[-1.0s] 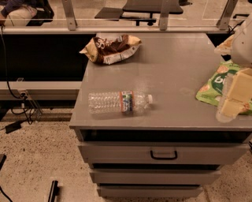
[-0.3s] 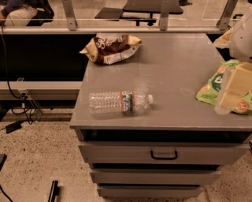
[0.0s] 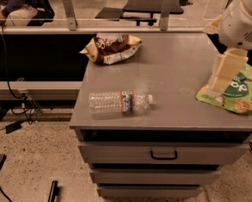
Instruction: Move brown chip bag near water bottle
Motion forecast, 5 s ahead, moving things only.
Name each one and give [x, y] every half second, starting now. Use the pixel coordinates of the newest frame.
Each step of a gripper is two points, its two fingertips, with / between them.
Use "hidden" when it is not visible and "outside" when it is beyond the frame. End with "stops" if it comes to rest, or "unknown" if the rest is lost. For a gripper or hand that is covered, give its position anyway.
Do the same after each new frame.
brown chip bag: [112, 49] [112, 49] [112, 49] [112, 49] [112, 49] [112, 49] [111, 50] [112, 50] [115, 49] [124, 54] [129, 60]
robot gripper with yellow fingers: [213, 95]/[204, 30] [190, 66]/[180, 5] [167, 52]/[156, 0] [152, 53]/[144, 4] [141, 56]/[139, 12] [136, 57]/[134, 21] [133, 51]/[131, 34] [133, 45]/[132, 42] [137, 41]/[136, 39] [148, 42]/[147, 39] [155, 49]/[154, 46]

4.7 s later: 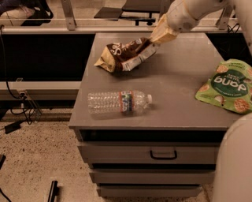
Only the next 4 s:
brown chip bag: [127, 55] [130, 63] [132, 67] [133, 70] [134, 73] stops
robot gripper with yellow fingers: [152, 42]/[150, 39] [157, 52]/[155, 49] [159, 59]/[157, 56] [160, 64]/[159, 60] [162, 67]/[160, 63] [160, 67]/[158, 63] [163, 76]/[155, 56] [170, 85]/[155, 45] [182, 90]/[162, 36]

